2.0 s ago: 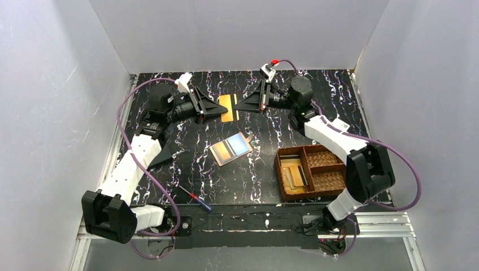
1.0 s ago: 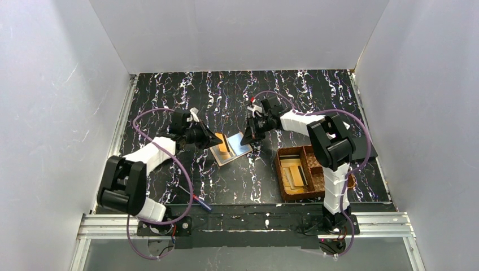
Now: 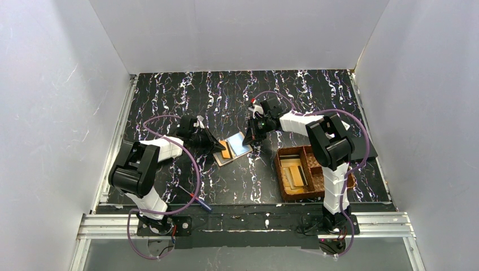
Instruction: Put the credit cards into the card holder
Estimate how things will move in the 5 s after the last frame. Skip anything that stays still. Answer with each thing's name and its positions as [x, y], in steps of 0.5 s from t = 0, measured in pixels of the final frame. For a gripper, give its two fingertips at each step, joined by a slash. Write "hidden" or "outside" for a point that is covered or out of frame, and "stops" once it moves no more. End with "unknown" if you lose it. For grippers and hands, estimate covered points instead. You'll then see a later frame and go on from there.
robot's left gripper: [225, 148]/[225, 148] [225, 149]/[226, 148] [226, 147]/[227, 147] [227, 144]/[228, 144] [229, 147]/[229, 146] [227, 145]/[227, 144] [227, 142]/[227, 142] [228, 143]/[229, 142] [227, 144]/[232, 139] [221, 147]/[230, 141] [225, 148]/[234, 143]

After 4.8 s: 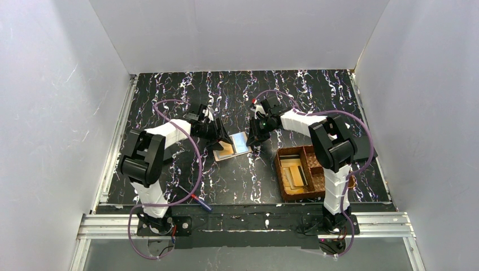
robot's left gripper: [223, 148]/[232, 143] [231, 146]/[240, 141] [233, 147]/[239, 144] [233, 147]/[237, 145] [233, 147]/[237, 145] [233, 147]/[236, 146] [222, 146]/[231, 142] [195, 140]/[210, 136] [219, 146]/[232, 141] [239, 152]/[253, 149] [238, 153]/[251, 150]
robot's right gripper: [247, 144]/[248, 144] [247, 142]/[248, 142] [245, 141]/[249, 141] [241, 141]/[245, 142] [241, 143]/[246, 145] [241, 146]/[246, 147] [233, 142]/[236, 143] [213, 151]/[218, 152] [266, 144]/[281, 141] [295, 173]/[303, 172] [290, 179]/[299, 177]

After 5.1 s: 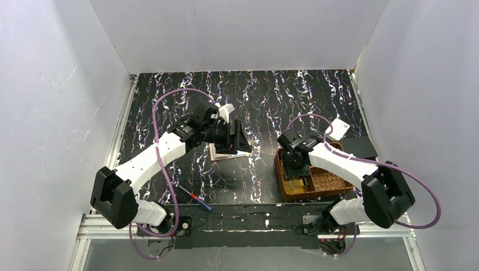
robot's right gripper: [290, 179]/[299, 177] [295, 177]/[302, 177] [297, 175]/[306, 174] [296, 176]/[308, 174] [293, 175]/[305, 173] [294, 174]/[305, 173] [293, 175]/[306, 172] [295, 174]/[304, 173] [299, 172]/[306, 170] [307, 169]/[309, 169] [306, 170]/[306, 170]

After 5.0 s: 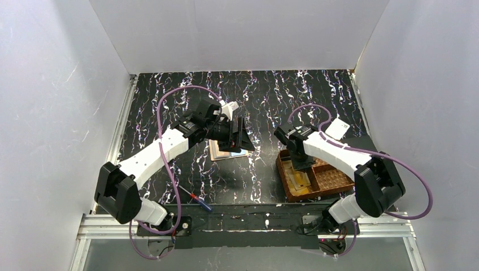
orange credit card: [302, 177] [276, 162] [251, 148] [238, 142] [237, 148] [238, 148] [237, 147] [235, 147] [235, 147] [234, 149] [230, 146]
robot's left gripper: [241, 150]/[254, 148] [225, 141]/[238, 135] [224, 147]/[234, 142] [220, 148]/[226, 146] [216, 151]/[221, 150] stops
robot's right gripper: [306, 170]/[306, 170] [280, 138]/[280, 138] [245, 142]/[245, 142] [240, 141]/[240, 141] [239, 145]/[239, 145] [239, 146]/[239, 146] [238, 146]/[238, 146] [237, 145]/[237, 145] [237, 146]/[237, 146] [238, 148]/[238, 148] [232, 144]/[232, 144]

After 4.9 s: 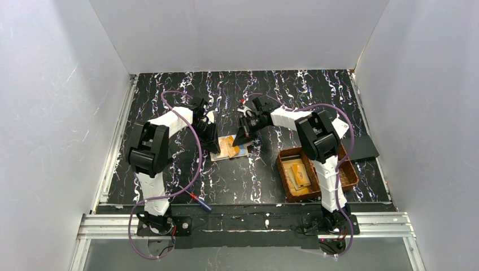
orange credit card: [231, 146] [228, 144] [225, 145] [223, 146] [219, 147] [219, 147] [219, 147] [219, 147] [219, 147] hidden hidden
tan card holder with clear sleeves: [228, 147] [228, 147] [228, 147] [228, 147] [228, 147] [228, 147] [228, 147] [228, 147] [223, 148] [213, 150] [213, 148]
robot's left gripper: [216, 153]/[219, 152] [216, 153]/[219, 152] [215, 152]/[219, 151] [211, 147]/[213, 146] [211, 154]/[212, 154] [211, 155]/[211, 154] [211, 154]/[212, 154] [211, 154]/[212, 154] [197, 147]/[203, 144] [189, 156]/[197, 151] [201, 149]/[208, 140]
robot's right gripper: [234, 145]/[234, 145] [231, 143]/[231, 143] [228, 144]/[228, 144] [230, 142]/[235, 143] [222, 147]/[225, 147] [221, 145]/[229, 144] [250, 136]/[263, 132] [246, 138]/[253, 136] [242, 132]/[242, 132] [204, 158]/[206, 158] [213, 152]/[221, 142]

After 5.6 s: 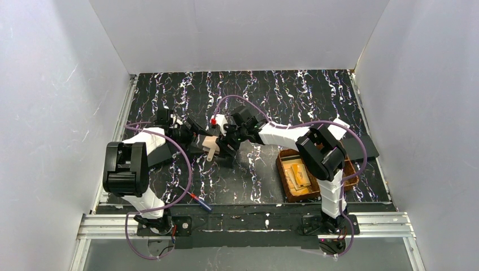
tan card holder with clear sleeves: [212, 145] [212, 143] [213, 140] [215, 139] [216, 139] [216, 139] [219, 153] [220, 156] stops
robot's left gripper: [204, 151]/[212, 135] [205, 152]/[213, 141] [211, 145]/[213, 142] [213, 140]/[214, 139] [214, 141]/[215, 140] [195, 143]/[208, 134] [198, 153]/[203, 149] [210, 161]/[213, 158] [214, 155]/[217, 152] stops
robot's right gripper: [219, 155]/[223, 145] [219, 154]/[221, 146] [217, 156]/[222, 145] [219, 156]/[227, 140] [223, 143]/[223, 141] [219, 142]/[221, 141] [222, 156]/[224, 156] [226, 159]/[238, 156] [232, 151]/[242, 150] [233, 143]/[236, 142] [235, 144]/[236, 144]

